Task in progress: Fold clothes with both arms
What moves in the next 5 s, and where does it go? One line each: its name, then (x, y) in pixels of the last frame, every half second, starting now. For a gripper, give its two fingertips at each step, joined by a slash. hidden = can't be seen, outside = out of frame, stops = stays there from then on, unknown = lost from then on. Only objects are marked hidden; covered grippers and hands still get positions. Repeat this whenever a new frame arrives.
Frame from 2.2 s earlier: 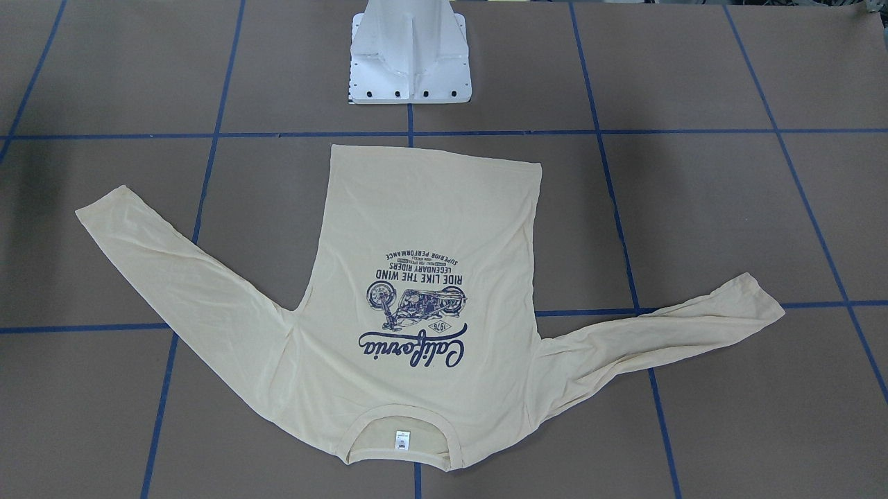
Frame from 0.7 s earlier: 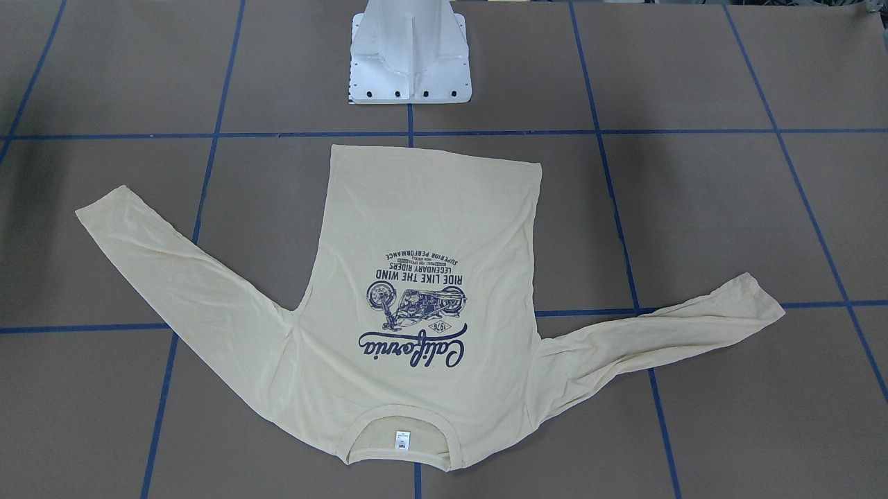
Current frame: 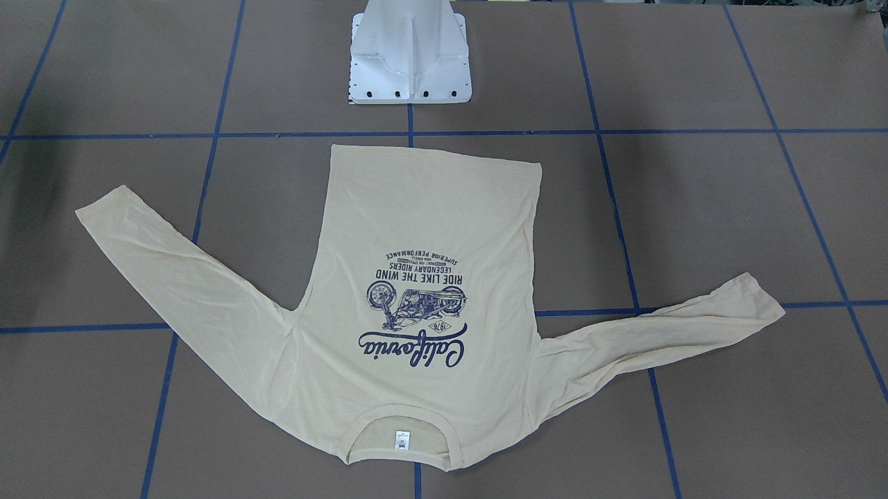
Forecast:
cream long-sleeve printed shirt: (418, 312) (418, 312) (418, 312) (418, 312) (418, 312) (418, 312) (419, 312) (421, 313) (424, 314) (432, 315) (440, 317)
robot's right gripper: outside (42, 225)/outside (85, 216)/(44, 214) (92, 209)/(53, 207) (97, 210)/(60, 208) (96, 212)/(65, 209) (83, 211)/(83, 211) (81, 205)/(80, 205) (169, 238)/(169, 238) (339, 299)/(339, 298) (472, 328)/(472, 328)

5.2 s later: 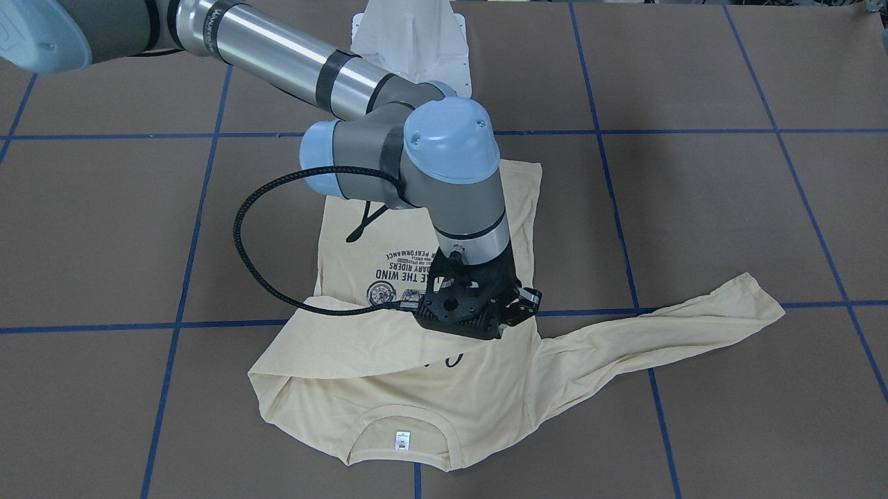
robot's left gripper: outside outside outside/(880, 201) outside/(839, 257) (824, 324)/(786, 310) (775, 308)/(750, 298) (802, 308)/(780, 300) (815, 318)/(793, 311) (810, 318)/(788, 312) (799, 314)/(780, 308) (788, 311)/(771, 306)
robot's right gripper: (496, 333)/(496, 333) (533, 355)/(531, 355) (562, 365)/(511, 353) (461, 328)/(406, 314) (313, 294)/(263, 288) (277, 283)/(228, 279) (276, 284)/(226, 280) (275, 286)/(225, 281) (270, 284)/(221, 279) (264, 280)/(216, 275) (264, 279)/(215, 274)

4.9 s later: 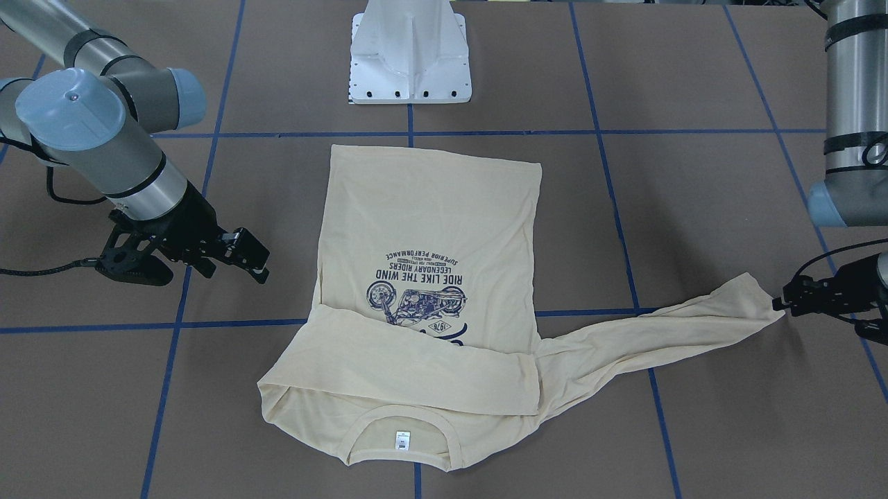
cream long-sleeve printed shirt: (443, 317) (442, 317) (441, 317) (440, 317) (433, 317) (425, 316) stops
robot's left gripper: (790, 311)/(772, 306) (784, 311)/(767, 305) (772, 310)/(770, 309) (740, 300)/(740, 300) (631, 276)/(631, 276) (453, 295)/(452, 295) (352, 319)/(352, 319) (317, 324)/(314, 324) (335, 299)/(294, 301) (493, 252)/(458, 243) (573, 247)/(541, 234)
robot's right gripper: (264, 279)/(215, 274) (261, 277)/(213, 272) (261, 274)/(212, 269) (239, 268)/(190, 264) (159, 271)/(109, 271) (98, 283)/(44, 283) (82, 291)/(28, 292) (87, 302)/(35, 303) (181, 278)/(139, 271) (317, 203)/(281, 194) (361, 156)/(330, 145)

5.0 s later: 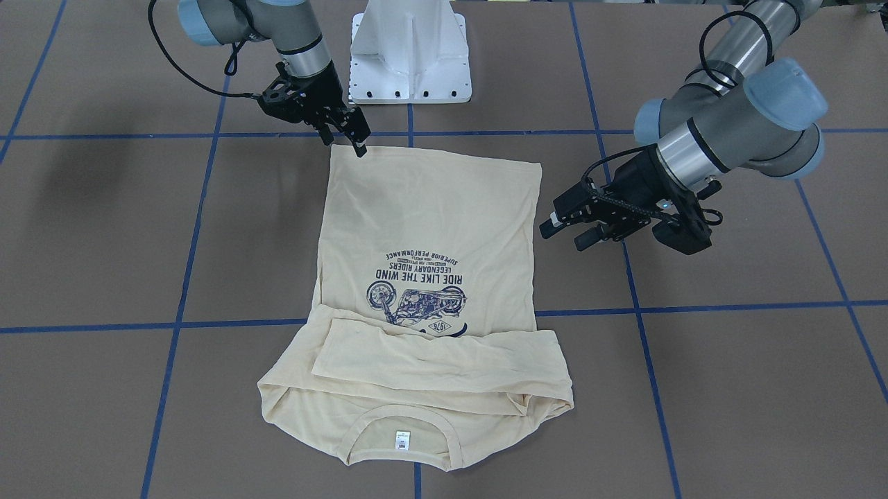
cream long-sleeve printed shirt: (420, 315) (420, 315) (420, 315) (420, 315) (420, 315) (420, 315) (420, 315) (420, 315) (416, 308) (408, 296) (402, 287)
robot's left gripper: (574, 247)/(542, 234) (578, 247)/(545, 235) (579, 248)/(547, 235) (580, 248)/(548, 236) (580, 248)/(548, 237) (579, 248)/(547, 236) (579, 248)/(547, 236) (579, 248)/(547, 237) (563, 222)/(533, 214) (526, 157)/(492, 155) (519, 142)/(485, 147)
robot's right gripper: (361, 156)/(331, 145) (358, 156)/(329, 144) (357, 156)/(328, 144) (357, 155)/(329, 143) (355, 154)/(329, 143) (348, 153)/(336, 148) (341, 148)/(341, 148) (332, 142)/(332, 142) (314, 125)/(314, 125) (298, 118)/(298, 118) (292, 118)/(292, 118)

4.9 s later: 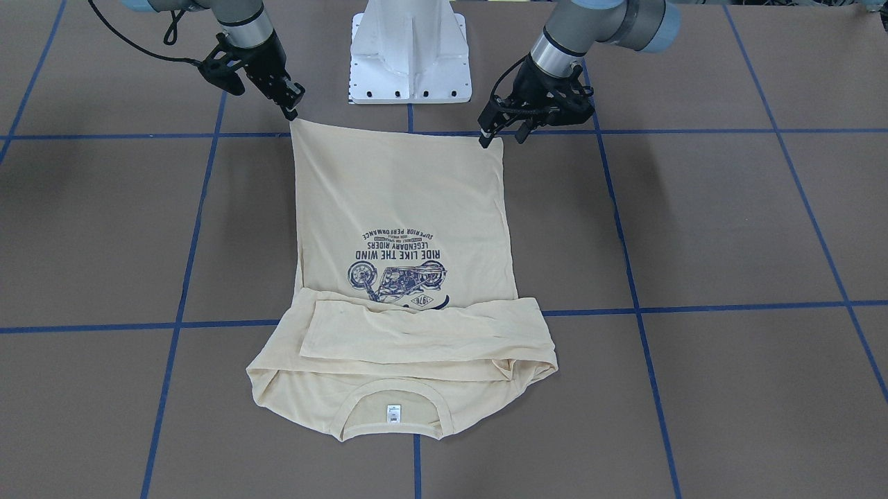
cream long-sleeve printed shirt: (402, 287) (402, 287) (402, 287) (402, 287) (402, 287) (402, 287) (398, 274) (394, 259) (392, 263) (392, 282) (393, 298)
robot's left gripper: (517, 143)/(482, 146) (517, 136)/(489, 142) (511, 133)/(486, 140) (505, 134)/(482, 141) (504, 137)/(484, 143) (501, 140)/(489, 144) (492, 136)/(492, 136) (482, 103)/(481, 103) (471, 82)/(471, 82) (491, 138)/(491, 138) (522, 246)/(522, 246)
robot's right gripper: (293, 118)/(293, 118) (292, 118)/(292, 118) (292, 117)/(292, 117) (293, 116)/(293, 116) (293, 115)/(293, 115) (294, 115)/(294, 115) (294, 113)/(294, 113) (287, 95)/(287, 95) (285, 84)/(285, 84) (270, 158)/(270, 158) (260, 254)/(260, 254)

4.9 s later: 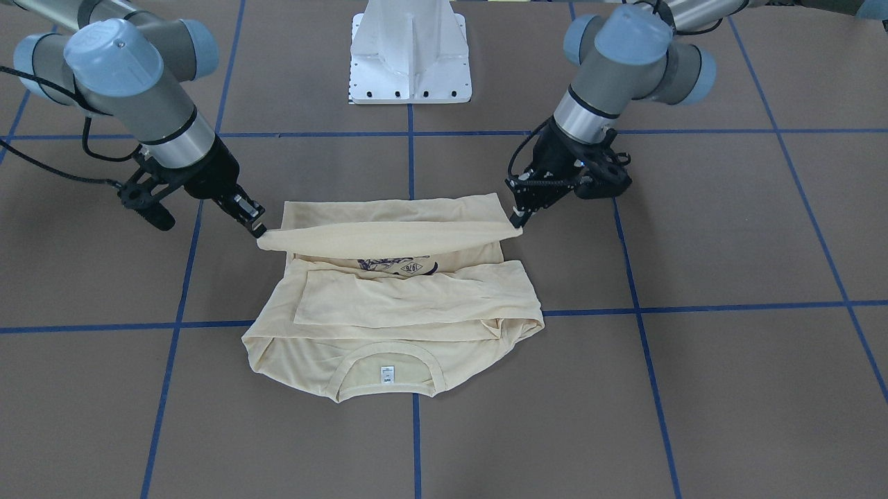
robot's left gripper: (515, 226)/(515, 226) (529, 283)/(528, 283) (525, 330)/(525, 330) (527, 354)/(526, 355) (527, 361)/(526, 361) (533, 362)/(521, 365) (544, 368)/(529, 372) (559, 361)/(544, 365) (565, 362)/(550, 365) (569, 362)/(554, 365) (572, 361)/(557, 365)
robot's right gripper: (261, 235)/(261, 235) (252, 300)/(252, 300) (265, 352)/(265, 352) (256, 373)/(256, 373) (264, 380)/(264, 380) (278, 390)/(259, 377) (270, 326)/(243, 310) (280, 264)/(254, 248) (299, 250)/(273, 235) (300, 249)/(280, 237) (290, 242)/(289, 242)

